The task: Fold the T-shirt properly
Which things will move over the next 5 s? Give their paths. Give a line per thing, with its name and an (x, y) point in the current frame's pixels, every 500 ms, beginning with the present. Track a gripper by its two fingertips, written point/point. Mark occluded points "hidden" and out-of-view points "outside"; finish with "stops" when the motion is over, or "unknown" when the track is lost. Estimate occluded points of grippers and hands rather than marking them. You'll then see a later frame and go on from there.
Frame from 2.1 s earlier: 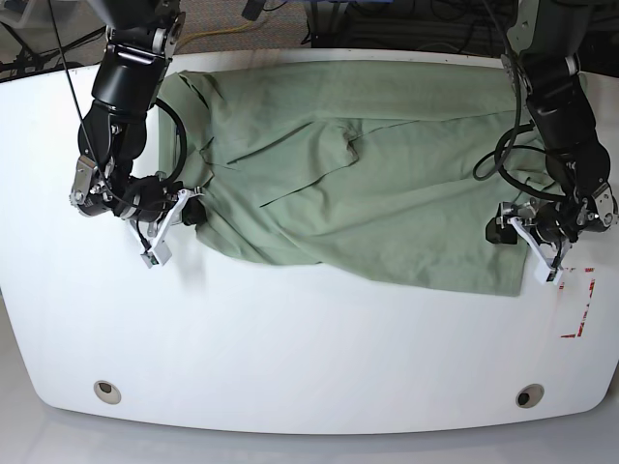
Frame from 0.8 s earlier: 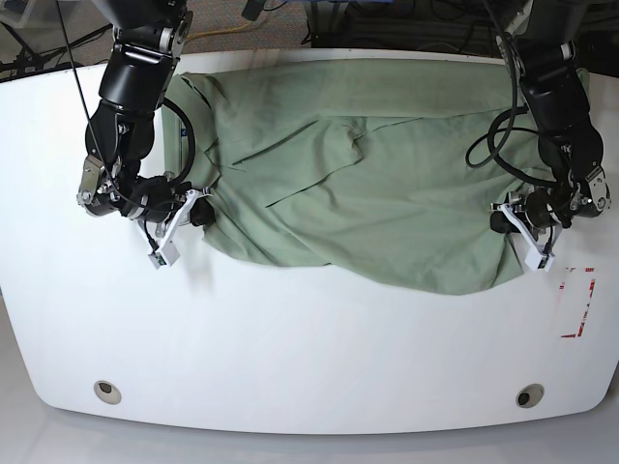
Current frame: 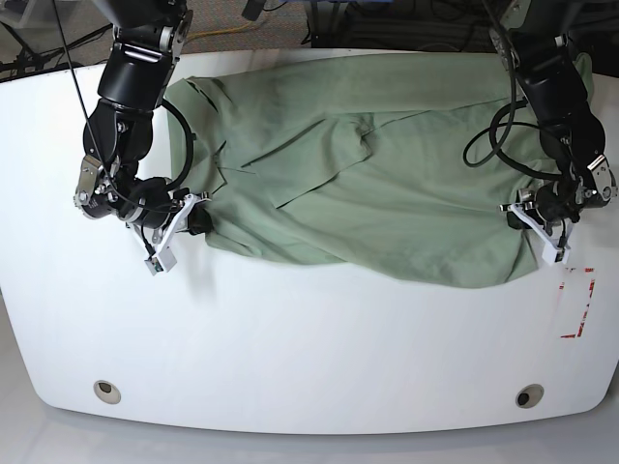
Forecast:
green T-shirt: (377, 162) (383, 188) (403, 261) (461, 297) (467, 293) (465, 289) (477, 276) (479, 274) (480, 275) (449, 253) (381, 202)
robot's left gripper: (518, 230)/(517, 230) (534, 260)/(532, 260) (540, 351)/(538, 351) (581, 391)/(579, 390) (599, 310)/(597, 310) (602, 230)/(598, 229) (579, 271)/(542, 255) (480, 275)/(447, 258) (445, 258)/(421, 246) (397, 228)/(396, 227) (321, 157)/(320, 155)
robot's right gripper: (204, 230)/(204, 230) (182, 279)/(181, 279) (160, 389)/(159, 389) (155, 427)/(154, 428) (248, 307)/(217, 319) (299, 283)/(267, 288) (294, 280)/(263, 286) (289, 282)/(258, 289) (275, 279)/(243, 289) (263, 280)/(230, 292) (222, 284)/(192, 291)

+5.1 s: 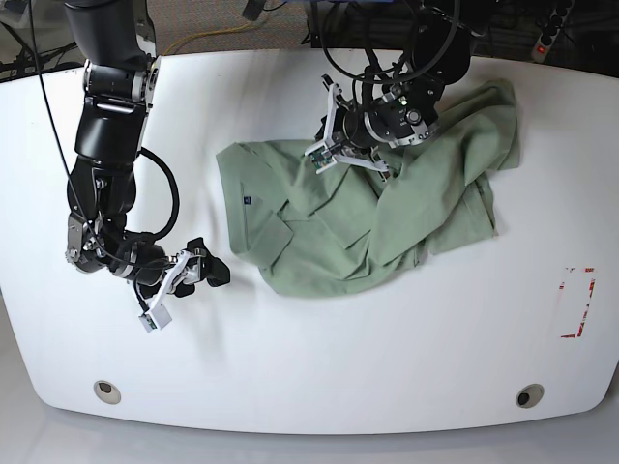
green T-shirt: (372, 195) (365, 180) (369, 181) (371, 181) (368, 180) (368, 180) (366, 180) (364, 180) (362, 184) (356, 222) (362, 307)
robot's left gripper: (319, 147)/(318, 145) (334, 130)/(332, 126) (350, 156)/(339, 135) (418, 224)/(400, 207) (502, 244)/(482, 237) (514, 227)/(484, 221) (486, 229)/(462, 229) (465, 233)/(446, 238) (449, 237)/(448, 238) (489, 272)/(488, 272) (515, 345)/(513, 344)
robot's right gripper: (223, 283)/(193, 290) (232, 259)/(205, 260) (265, 251)/(240, 250) (262, 239)/(260, 239) (252, 246)/(251, 246) (254, 246)/(253, 246) (253, 246)/(252, 246) (253, 246)/(252, 246) (255, 243)/(254, 243) (228, 278)/(227, 279) (182, 375)/(181, 375)

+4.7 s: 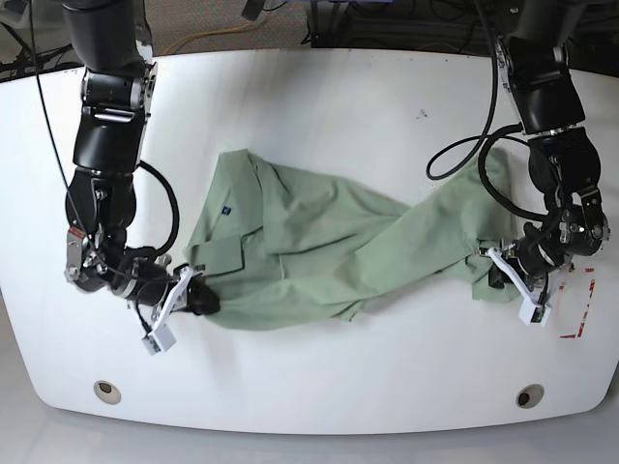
green T-shirt: (353, 246) (368, 348) (373, 314) (378, 280) (381, 245) (376, 204) (372, 178) stops
robot's left gripper: (498, 294)/(496, 294) (536, 387)/(534, 386) (608, 439)/(606, 439) (583, 380)/(581, 380) (562, 266)/(561, 266) (545, 195)/(543, 194) (543, 188)/(542, 187) (540, 184)/(538, 184) (535, 183)/(533, 183) stops
robot's right gripper: (211, 314)/(210, 314) (164, 424)/(162, 424) outside (140, 397)/(138, 397) (157, 269)/(156, 270) (170, 198)/(168, 199) (198, 155)/(169, 164) (179, 184)/(149, 193) (225, 221)/(200, 227) (271, 218)/(246, 224) (287, 219)/(268, 226)

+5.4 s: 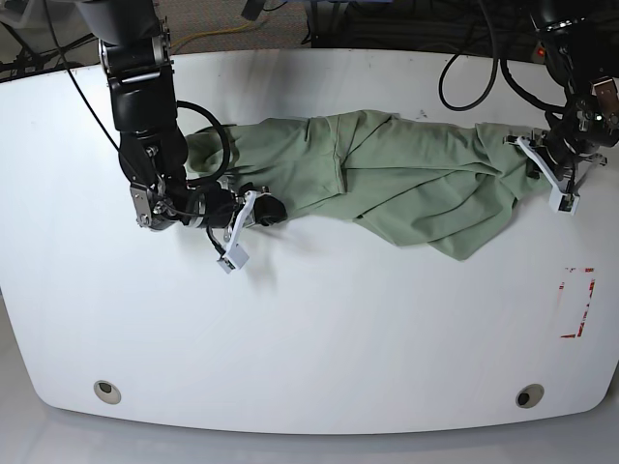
green T-shirt: (372, 177) (372, 177) (372, 177) (372, 177) (372, 177) (369, 181) (379, 260) (387, 337) (387, 392) (387, 296) (359, 230)
robot's left gripper: (534, 183)/(533, 183) (526, 183)/(525, 183) (524, 191)/(523, 191) (524, 190)/(522, 190) (524, 190)/(522, 190) (524, 194)/(523, 194) (527, 287)/(526, 286) (574, 410)/(572, 410) (605, 432)/(603, 432) (576, 333)/(575, 332) (550, 223)/(549, 223)
robot's right gripper: (280, 218)/(277, 219) (278, 226)/(264, 232) (266, 227)/(259, 229) (277, 220)/(255, 227) (276, 219)/(268, 221) (265, 245)/(264, 246) (187, 326)/(186, 327) (122, 449)/(121, 449) outside (126, 337)/(125, 337) (151, 224)/(150, 224)

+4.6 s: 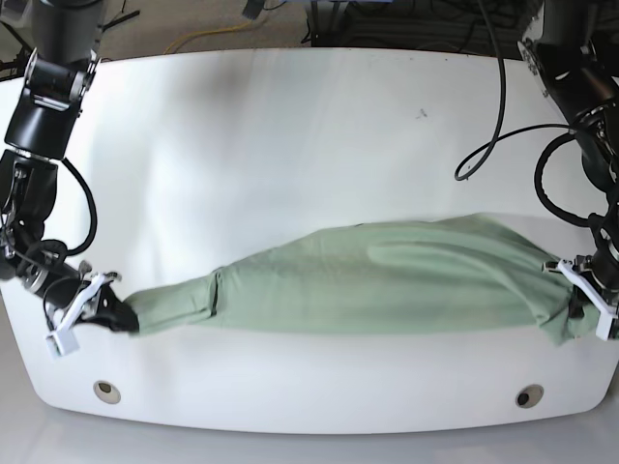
green T-shirt: (387, 282) (355, 222) (352, 210) (350, 202) (348, 194) (347, 193) (346, 192) (329, 195) (311, 198) (293, 198) (290, 190)
robot's left gripper: (575, 315)/(574, 315) (548, 215)/(547, 215) (542, 177)/(541, 177) (551, 165)/(522, 157) (537, 167)/(509, 151) (510, 135)/(483, 117) (511, 134)/(484, 116) (519, 129)/(497, 115) (521, 147)/(506, 138) (524, 204)/(510, 195) (526, 220)/(511, 211)
robot's right gripper: (131, 317)/(130, 317) (151, 214)/(149, 214) (157, 170)/(155, 171) (172, 142)/(145, 149) (175, 167)/(140, 180) (200, 219)/(165, 230) (225, 229)/(192, 238) (258, 234)/(229, 241) (215, 232)/(215, 232) (162, 187)/(161, 187) (185, 158)/(158, 163)

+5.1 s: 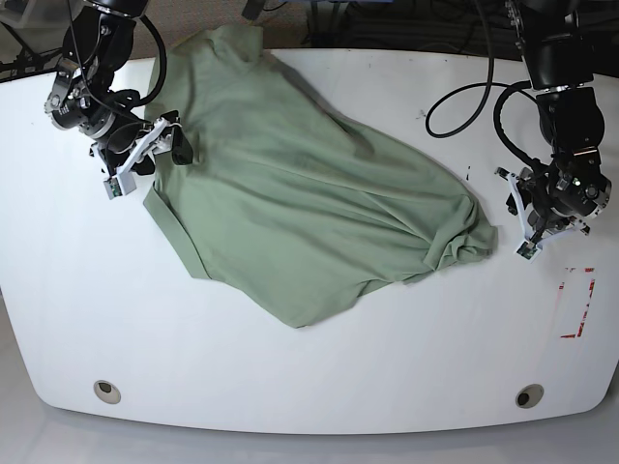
green T-shirt: (290, 189) (288, 188) (288, 188) (288, 188) (288, 188) (288, 188) (288, 188) (289, 186) (290, 182) (302, 205) (324, 297)
robot's left gripper: (526, 225)/(512, 216) (524, 226)/(509, 216) (524, 222)/(510, 212) (527, 231)/(509, 220) (525, 268)/(483, 255) (481, 264)/(443, 252) (474, 258)/(443, 249) (459, 251)/(455, 250) (486, 265)/(484, 265) (531, 279)/(529, 279) (566, 356)/(564, 356)
robot's right gripper: (184, 166)/(152, 172) (177, 247)/(148, 253) (214, 293)/(186, 299) (258, 289)/(230, 294) (291, 282)/(264, 287) (292, 281)/(265, 286) (292, 279)/(266, 284) (291, 279)/(267, 284) (278, 274)/(277, 274) (244, 319)/(243, 320) (200, 427)/(199, 428)

